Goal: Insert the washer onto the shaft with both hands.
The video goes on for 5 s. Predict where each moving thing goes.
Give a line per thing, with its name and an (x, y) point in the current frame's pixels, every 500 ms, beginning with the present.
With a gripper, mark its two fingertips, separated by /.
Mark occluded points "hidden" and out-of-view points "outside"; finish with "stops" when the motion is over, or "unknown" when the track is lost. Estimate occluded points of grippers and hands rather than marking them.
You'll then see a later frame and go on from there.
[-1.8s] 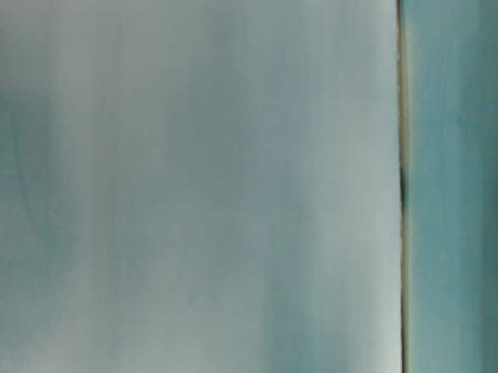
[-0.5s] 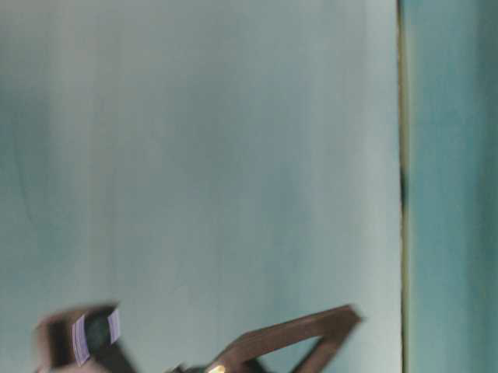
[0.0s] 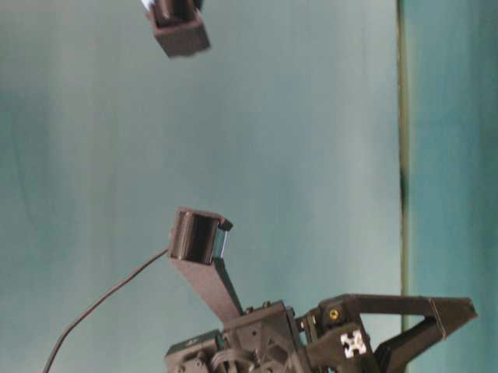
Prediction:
left gripper: (475, 311)/(469, 303) (491, 305)/(486, 298) (496, 307)/(496, 299) (496, 312)/(496, 301) (496, 319)/(496, 304) (496, 327)/(496, 307) (496, 331)/(496, 310) (496, 330)/(496, 309) (496, 330)/(496, 311) (496, 331)/(496, 313) (496, 330)/(496, 318)

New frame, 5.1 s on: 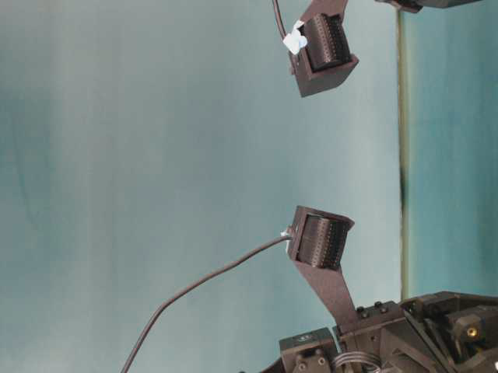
metal ring washer: hidden hidden hidden hidden (495, 289) (466, 264) (422, 228) (417, 205) (437, 167) (438, 140) (439, 124)
threaded steel shaft: hidden hidden hidden hidden hidden (486, 25) (482, 33) (488, 44) (478, 62) (483, 64) (483, 68)
left gripper: (496, 329)/(496, 319) (496, 329)/(496, 319) (496, 327)/(496, 316) (496, 322)/(496, 312) (496, 303)/(494, 295) (475, 265)/(463, 260) (433, 226)/(421, 225) (427, 200)/(417, 201) (447, 161)/(437, 162) (447, 131)/(439, 134) (448, 113)/(441, 117)
right gripper: outside outside outside outside outside (496, 3)/(496, 5) (496, 10)/(492, 11) (496, 21)/(496, 22) (496, 34)/(493, 37) (496, 35)/(496, 39) (496, 41)/(496, 44)

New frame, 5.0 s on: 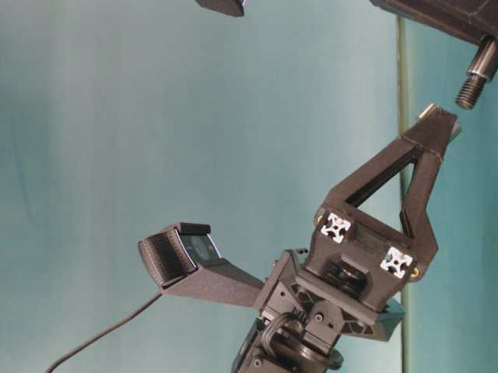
metal ring washer: (439, 124) (444, 124) (448, 123) (450, 120) (460, 115) (466, 108) (472, 103) stops
threaded steel shaft: (483, 68) (475, 74) (468, 83) (465, 95) (467, 99) (461, 105) (461, 108) (465, 112) stops
left gripper: (448, 113)/(440, 117) (453, 113)/(446, 118) (458, 112)/(450, 117) (460, 109)/(451, 114) (469, 103)/(460, 109) (475, 94)/(465, 101) (480, 89)/(471, 96) (484, 81)/(467, 93) (473, 106)/(446, 118) (451, 156)/(418, 162) (439, 218)/(407, 213)
right gripper: (496, 40)/(496, 44) (496, 47)/(491, 50) (496, 56)/(487, 59) (495, 69)/(486, 72) (496, 74)/(487, 76) (493, 80)/(483, 82) (494, 83)/(484, 85) (495, 85)/(484, 86) stops

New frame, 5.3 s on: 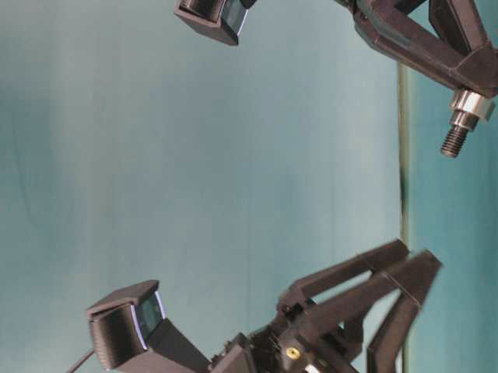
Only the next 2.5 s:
left gripper: (433, 257)/(402, 245) (440, 270)/(406, 255) stops

